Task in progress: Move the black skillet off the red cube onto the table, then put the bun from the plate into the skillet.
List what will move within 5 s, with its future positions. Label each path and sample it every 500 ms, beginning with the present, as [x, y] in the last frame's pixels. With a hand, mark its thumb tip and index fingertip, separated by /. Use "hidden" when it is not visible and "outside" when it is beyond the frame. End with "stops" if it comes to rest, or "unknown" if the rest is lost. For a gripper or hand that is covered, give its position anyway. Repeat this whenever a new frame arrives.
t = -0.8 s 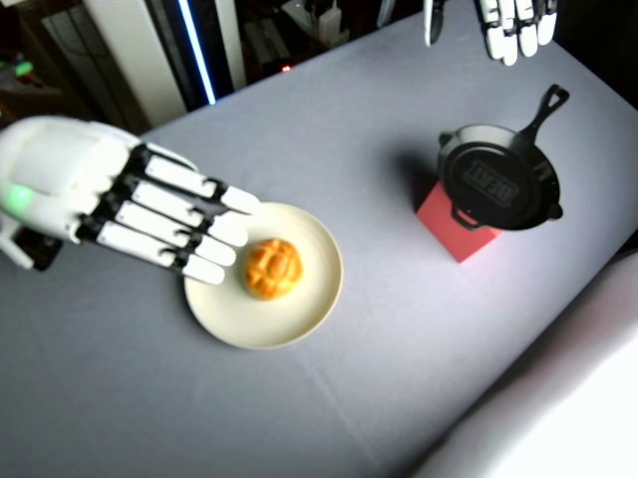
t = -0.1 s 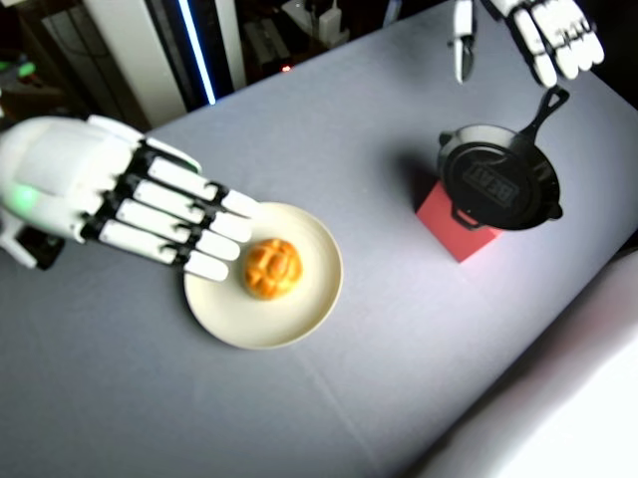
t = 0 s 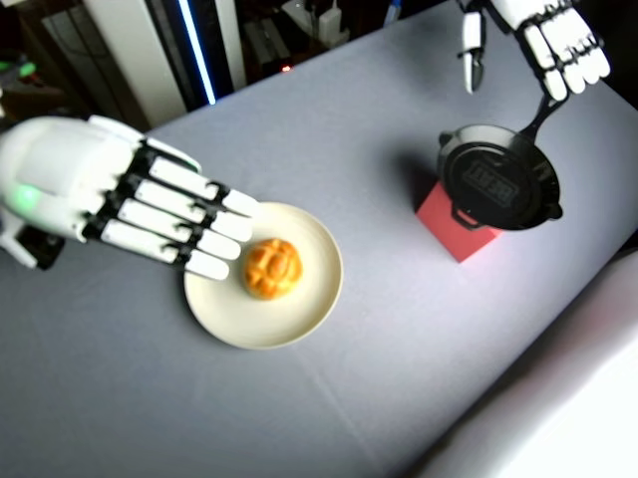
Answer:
black skillet: [501, 173] [501, 173] [501, 173] [501, 173] [501, 173] [496, 169] [475, 135] [408, 102] [365, 92] [356, 107] [367, 136]
left robot hand: [200, 169]/[258, 210] [199, 171]/[255, 214] [199, 177]/[251, 218] [202, 172]/[252, 217] [204, 167]/[253, 216] [205, 165]/[253, 216] [207, 166]/[253, 218] stops
right robot hand: [472, 93]/[560, 100] [491, 127]/[578, 146] [499, 134]/[573, 170] [504, 133]/[562, 159] [509, 131]/[550, 147] [507, 125]/[541, 138] [497, 96]/[532, 114] [462, 78]/[489, 96] [431, 82]/[452, 96] [418, 94]/[438, 106] [413, 94]/[433, 110]

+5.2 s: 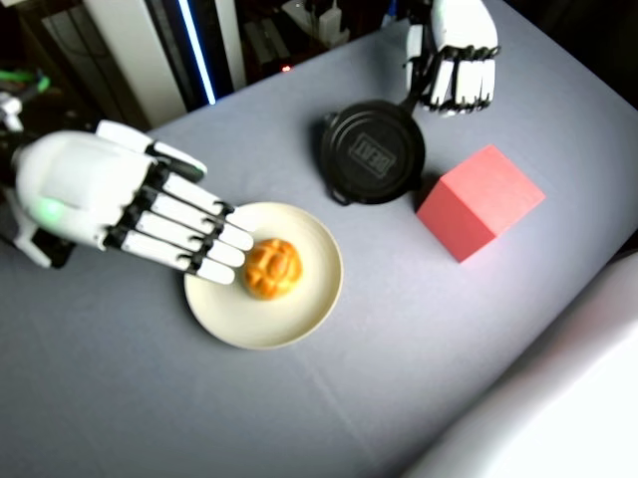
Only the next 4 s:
golden bun: [272, 269] [272, 269] [272, 269] [272, 269] hidden [358, 147] [367, 148] stops
left robot hand: [205, 172]/[253, 222] [205, 176]/[253, 222] [257, 227]/[306, 234] [256, 244]/[311, 266] [279, 205]/[323, 211] [351, 125]/[399, 120] [354, 125]/[402, 123] [329, 114]/[381, 119] [304, 104]/[360, 114]
right robot hand: [411, 92]/[431, 110] [395, 71]/[445, 107] [389, 44]/[473, 53] [390, 45]/[479, 53] [395, 43]/[483, 50] [405, 35]/[493, 41] [416, 29]/[506, 29] [415, 27]/[508, 27] [414, 25]/[510, 25]

